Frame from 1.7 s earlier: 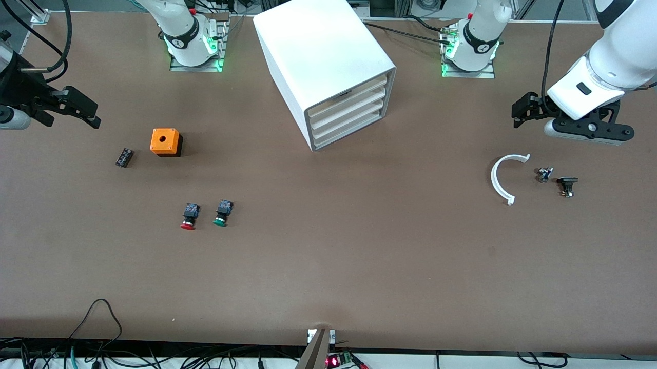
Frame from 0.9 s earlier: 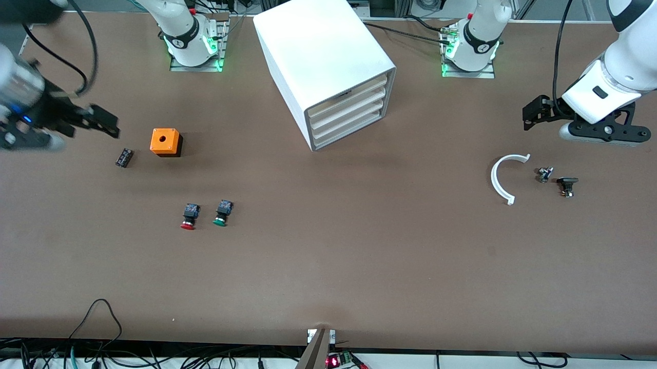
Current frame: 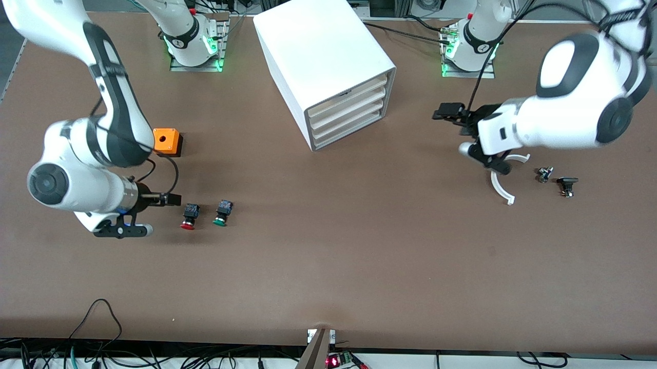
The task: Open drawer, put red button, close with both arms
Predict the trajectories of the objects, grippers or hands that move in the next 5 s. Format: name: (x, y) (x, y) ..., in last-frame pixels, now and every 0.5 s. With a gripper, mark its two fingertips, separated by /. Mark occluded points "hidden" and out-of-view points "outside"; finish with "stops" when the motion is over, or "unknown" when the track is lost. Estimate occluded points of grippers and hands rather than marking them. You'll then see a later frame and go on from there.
red push button: (190, 215) (190, 215) (190, 215) (190, 215) (190, 215) (191, 214) (201, 209) (221, 206) (257, 194) (300, 176) (340, 160)
white drawer: (334, 72) (334, 72) (334, 72) (334, 72) (334, 72) (334, 72) (334, 72) (337, 80) (348, 99) (356, 114) (359, 120)
robot's left gripper: (434, 116)/(459, 131) (400, 118)/(416, 134) (383, 111)/(394, 128) (371, 107)/(379, 124) (368, 101)/(374, 114) (361, 101)/(366, 113) (357, 101)/(360, 108) (361, 106)/(362, 109) (377, 126)/(378, 130) (383, 141)/(384, 144) (390, 148)/(392, 155)
robot's right gripper: (147, 202)/(177, 202) (161, 211)/(188, 213) (174, 212)/(199, 215) (182, 212)/(199, 214) (185, 215)/(196, 216) (184, 213)/(196, 216) (196, 201)/(207, 208) (221, 196)/(231, 206) (252, 188)/(261, 198) (304, 168)/(312, 179) (344, 150)/(352, 161)

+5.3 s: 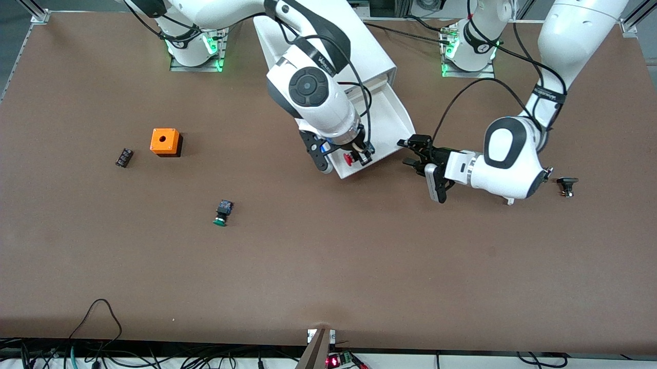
red push button: (357, 156) (372, 154) (372, 154) (372, 154) (372, 154) (372, 154) (372, 154) (372, 154) (371, 154) (361, 138) (352, 124)
white drawer: (359, 121) (359, 121) (359, 121) (359, 121) (359, 121) (359, 121) (359, 121) (359, 121) (358, 120) (349, 104) (340, 89)
robot's left gripper: (398, 144)/(402, 159) (421, 129)/(435, 148) (441, 127)/(465, 142) (468, 148)/(504, 160) (470, 180)/(507, 187) (437, 193)/(470, 190) (398, 184)/(426, 176) (386, 172)/(413, 163) (378, 164)/(404, 155) (366, 151)/(392, 142) (356, 137)/(382, 129)
robot's right gripper: (360, 146)/(366, 158) (375, 146)/(380, 157) (371, 142)/(380, 163) (328, 171)/(342, 197) (265, 188)/(290, 205) (210, 197)/(237, 207) (151, 191)/(181, 196) (104, 173)/(138, 177) (78, 148)/(116, 152) (69, 140)/(108, 143) (65, 140)/(105, 144)

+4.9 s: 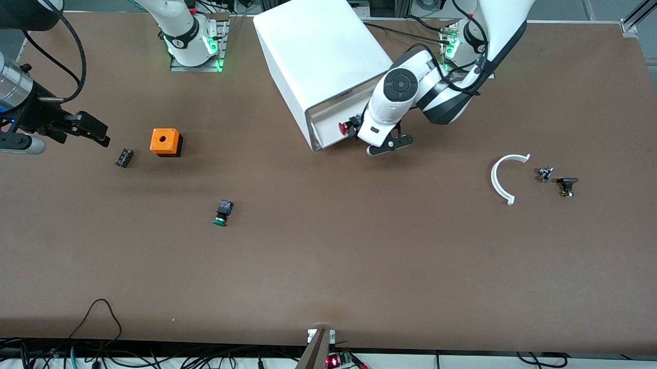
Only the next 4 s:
red push button: (352, 125) (348, 116) (344, 110) stops
white drawer: (341, 90) (337, 80) (334, 72) stops
robot's left gripper: (356, 138)/(382, 130) (352, 130)/(378, 123) (347, 123)/(373, 116) (348, 124)/(374, 117) (371, 143)/(400, 136) (417, 159)/(449, 158) (473, 170)/(510, 179) (497, 175)/(535, 184) (531, 165)/(571, 171)

